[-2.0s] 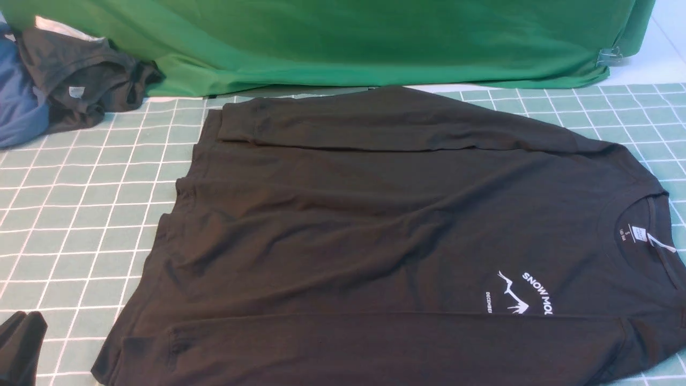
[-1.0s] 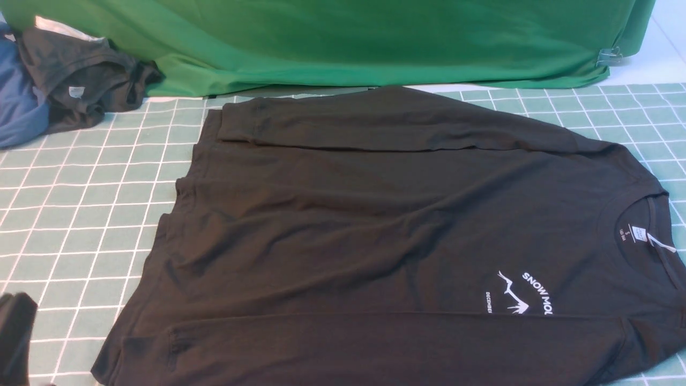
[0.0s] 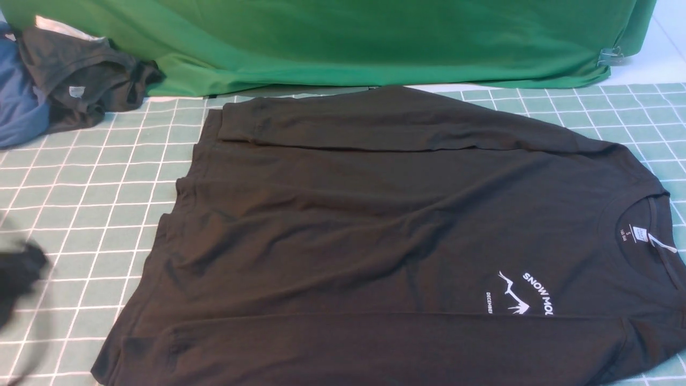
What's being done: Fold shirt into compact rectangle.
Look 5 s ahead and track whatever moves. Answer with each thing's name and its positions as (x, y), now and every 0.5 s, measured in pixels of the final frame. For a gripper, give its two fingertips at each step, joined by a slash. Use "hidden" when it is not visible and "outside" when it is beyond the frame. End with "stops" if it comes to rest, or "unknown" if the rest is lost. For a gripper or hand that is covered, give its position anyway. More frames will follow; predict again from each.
robot's left gripper: (32, 258)/(34, 258) (131, 341)/(131, 341) (119, 348)/(136, 348) (134, 347)/(166, 345) (137, 341)/(138, 341) (138, 194)/(139, 194) (166, 131)/(167, 131) (179, 144)/(183, 144) (166, 114)/(199, 114) (213, 100)/(234, 97) (217, 136)/(242, 133)

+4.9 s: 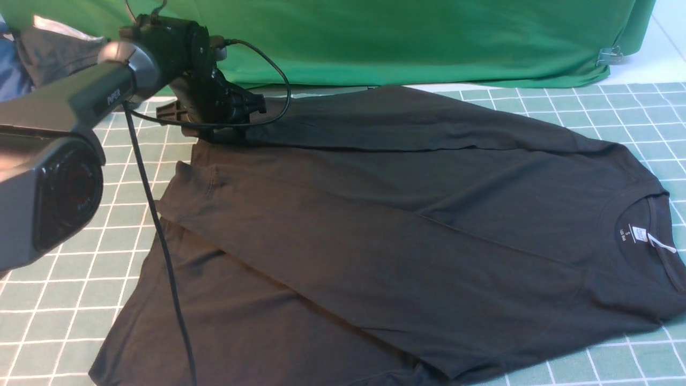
black long-sleeve shirt: (390, 240) (390, 240) (388, 241) (388, 245) (387, 249) (387, 251) (387, 251) (387, 251) (386, 251) (382, 255) (375, 262)
robot's left gripper: (216, 135)/(242, 132) (227, 127)/(228, 127) (214, 93)/(215, 93) (198, 106)/(199, 106) (179, 211)/(180, 211) (179, 260)/(185, 259) (97, 325)/(141, 324) (81, 380)/(125, 374) (127, 370)/(130, 369) (101, 368)/(102, 367) (70, 378)/(72, 377)
robot's right gripper: outside outside outside outside outside outside outside outside outside (622, 296)/(623, 294) (494, 369)/(501, 322)

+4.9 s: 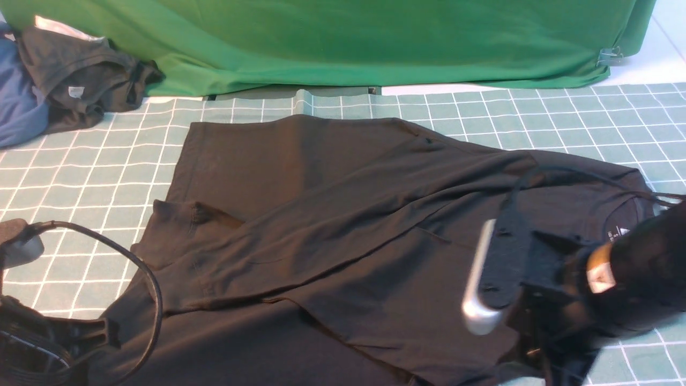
black long-sleeve shirt: (375, 262) (375, 263) (376, 261) (378, 256) (380, 250) (391, 252) (399, 256) stops
robot's left gripper: (70, 378)/(72, 378) (69, 372)/(71, 372) (73, 362)/(75, 362) (71, 368)/(73, 367) (108, 223)/(110, 222) (156, 136)/(157, 135) (215, 289)/(218, 289) (211, 297)/(247, 303) (221, 297)/(222, 297) (201, 307)/(232, 315) (224, 316)/(226, 316)
robot's right gripper: (508, 363)/(514, 327) outside/(493, 350) (500, 370)/(500, 366) (551, 370)/(551, 366) (551, 294)/(552, 290) (572, 218)/(573, 215) (552, 237)/(553, 234) (545, 240)/(546, 237) stops

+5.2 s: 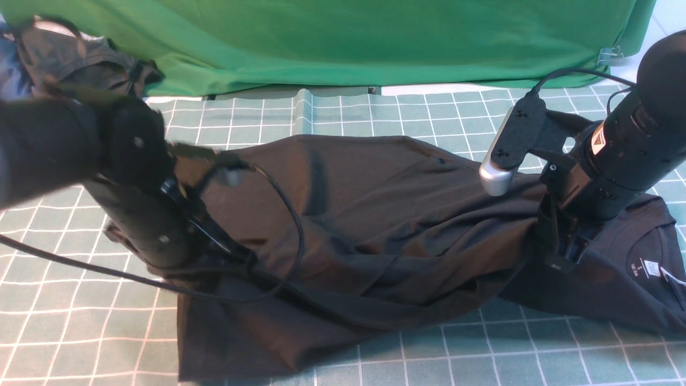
black long-sleeve shirt: (396, 252) (396, 254) (396, 254) (394, 252) (388, 240) (381, 216) (381, 206) stops
robot's left gripper: (208, 284)/(210, 284) (209, 331)/(219, 334) (204, 322)/(240, 332) (225, 322)/(232, 323) (178, 248)/(179, 248) (132, 108)/(133, 108) (166, 109)/(167, 109) (151, 107)/(181, 112) (188, 124)/(188, 124) (149, 268)/(186, 269) (163, 274)/(218, 274)
robot's right gripper: (542, 236)/(543, 233) (540, 233)/(541, 230) (538, 233)/(539, 231) (538, 234)/(539, 231) (534, 211)/(535, 208) (495, 138)/(497, 135) (470, 141)/(471, 139) (461, 123)/(477, 98) (568, 72)/(570, 70) (553, 123)/(554, 122) (550, 126)/(551, 125)

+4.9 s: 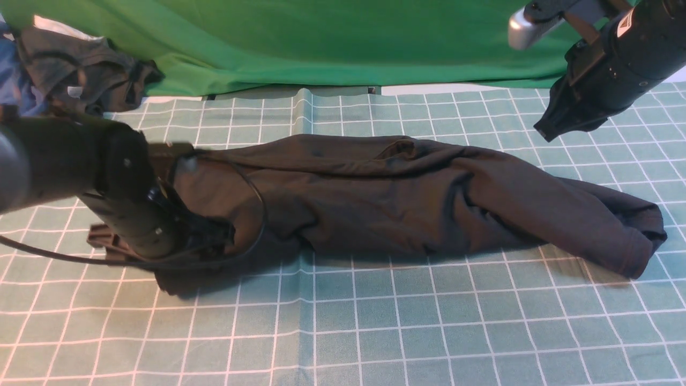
black long-sleeve shirt: (382, 207) (377, 217) (362, 222) (347, 228) (339, 233) (341, 236) (344, 239) (342, 241) stops
robot's left gripper: (160, 263)/(218, 264) (177, 282)/(185, 283) (101, 267)/(111, 270) (90, 256)/(100, 258) (99, 256)/(109, 257) (101, 254)/(111, 255) (105, 256)/(115, 258) (36, 222)/(82, 225) (221, 213)/(224, 213) (313, 208)/(313, 208) (326, 124)/(326, 124)
robot's right gripper: (550, 126)/(551, 125) (553, 135)/(554, 134) (574, 188)/(575, 187) (577, 262)/(611, 247) (565, 292)/(580, 286) (627, 230)/(630, 229) (619, 237)/(631, 232) (638, 166)/(654, 161) (629, 149)/(632, 148) (625, 149)/(629, 148) (612, 148)/(616, 147)

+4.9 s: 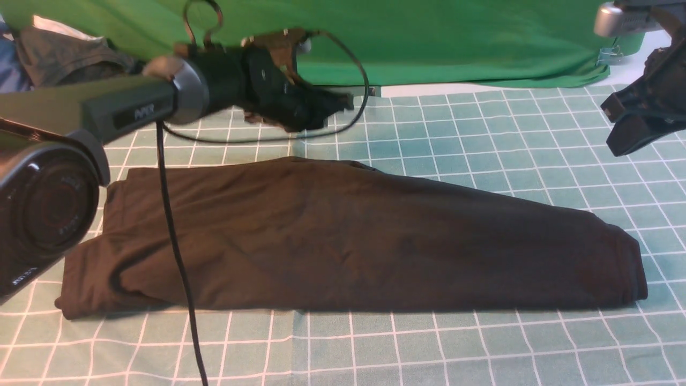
robot's left gripper: (325, 121)/(325, 121) (302, 131)/(303, 131) (241, 266)/(241, 266) (218, 268)/(218, 268) (137, 282)/(138, 282) (101, 295)/(102, 295) (88, 239)/(89, 238) (84, 172)/(85, 171) (94, 166)/(108, 163) (98, 188)/(125, 182) (102, 168)/(103, 168)
robot's right gripper: (615, 148)/(619, 147) (630, 149)/(635, 148) (594, 172)/(613, 166) (531, 219)/(532, 218) (595, 174)/(596, 173) (591, 183)/(593, 182) (600, 164)/(604, 163) (600, 167)/(605, 165) (599, 174)/(604, 172) (593, 170)/(598, 168) (591, 168)/(597, 166)

